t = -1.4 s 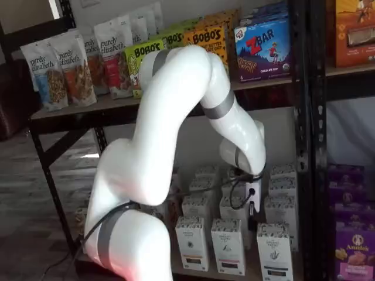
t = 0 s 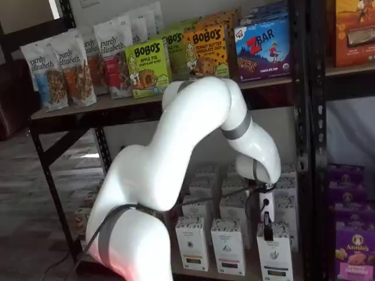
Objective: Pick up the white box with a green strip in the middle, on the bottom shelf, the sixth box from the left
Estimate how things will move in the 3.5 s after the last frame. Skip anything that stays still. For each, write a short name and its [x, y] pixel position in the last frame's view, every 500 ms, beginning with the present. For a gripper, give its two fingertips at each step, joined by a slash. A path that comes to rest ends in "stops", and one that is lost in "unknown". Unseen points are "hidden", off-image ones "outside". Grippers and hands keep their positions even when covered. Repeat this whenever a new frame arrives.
white box with green strip: [275, 254] [275, 254] [275, 254] [275, 254] [274, 255] [269, 256] [259, 257] [254, 257]
gripper: [269, 236]/[269, 217] [273, 243]/[273, 224] [273, 247]/[273, 228] [274, 245]/[274, 230] [272, 244]/[272, 232] [268, 246]/[268, 233] [255, 247]/[256, 234] [247, 245]/[248, 230]

